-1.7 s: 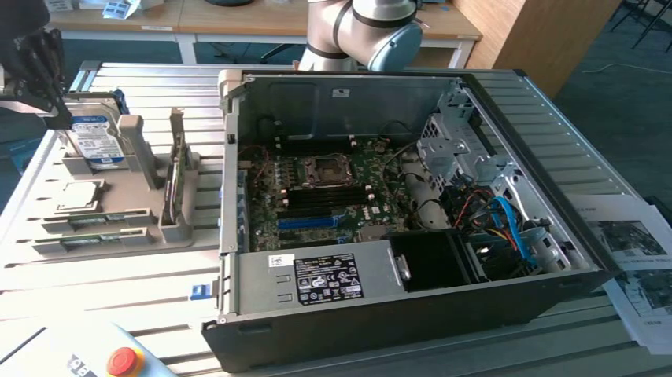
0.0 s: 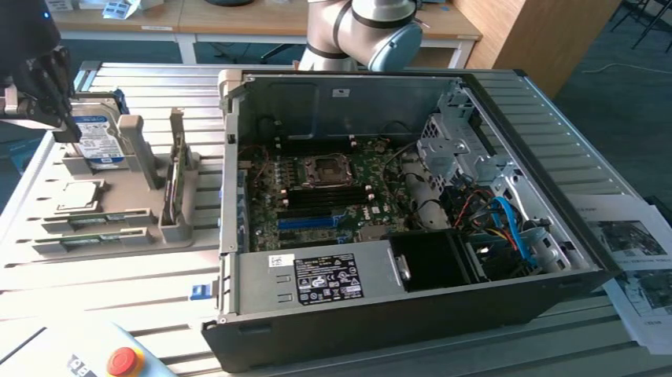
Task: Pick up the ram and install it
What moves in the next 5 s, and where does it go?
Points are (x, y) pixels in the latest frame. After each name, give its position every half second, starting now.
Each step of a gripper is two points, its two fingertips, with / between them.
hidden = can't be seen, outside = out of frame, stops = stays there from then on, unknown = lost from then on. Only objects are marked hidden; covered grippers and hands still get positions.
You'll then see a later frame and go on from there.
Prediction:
gripper: (73, 140)/(73, 141) (73, 141)/(73, 141) (74, 139)/(72, 143) (74, 137)/(71, 145) (73, 141)/(70, 149) (71, 146)/(68, 153) (71, 146)/(68, 154) (73, 152)/(70, 160) (75, 158)/(72, 166) (78, 164)/(75, 172) (80, 170)/(77, 178)

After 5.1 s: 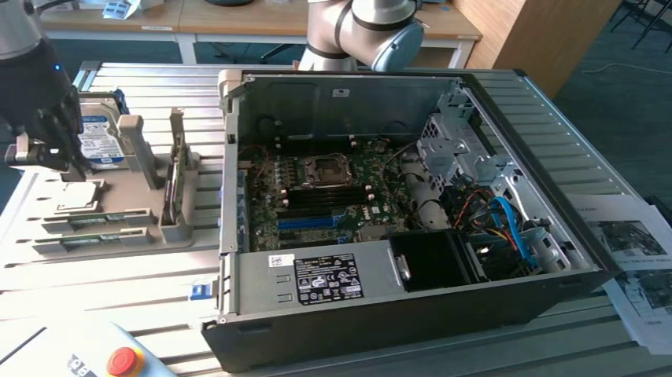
gripper: (81, 171)/(78, 179) (82, 174)/(79, 182) (81, 176)/(78, 185) (80, 179)/(77, 188) (81, 181)/(78, 189) (83, 186)/(80, 195) (86, 191)/(83, 200) (88, 197)/(85, 205) (89, 200)/(87, 208) (89, 201)/(87, 209) (88, 205)/(86, 213)

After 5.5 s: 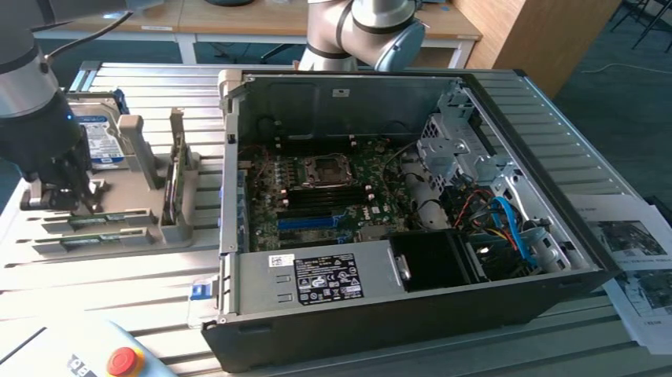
gripper: (88, 206)/(86, 214) (89, 211)/(87, 219) (91, 216)/(88, 224) (92, 221)/(89, 229) (93, 226)/(91, 234) (94, 227)/(91, 235) (96, 227)/(93, 236) stops

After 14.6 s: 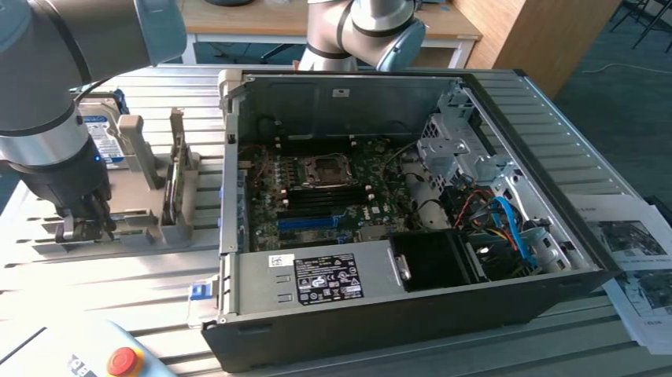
gripper: (107, 232)/(105, 240) (107, 232)/(105, 240) (107, 232)/(105, 240) (107, 232)/(105, 240) (107, 232)/(105, 240) (106, 236)/(106, 237) (106, 236)/(106, 237) (106, 236)/(106, 237) (105, 234)/(104, 235) (102, 230)/(102, 231) (100, 226)/(100, 227)

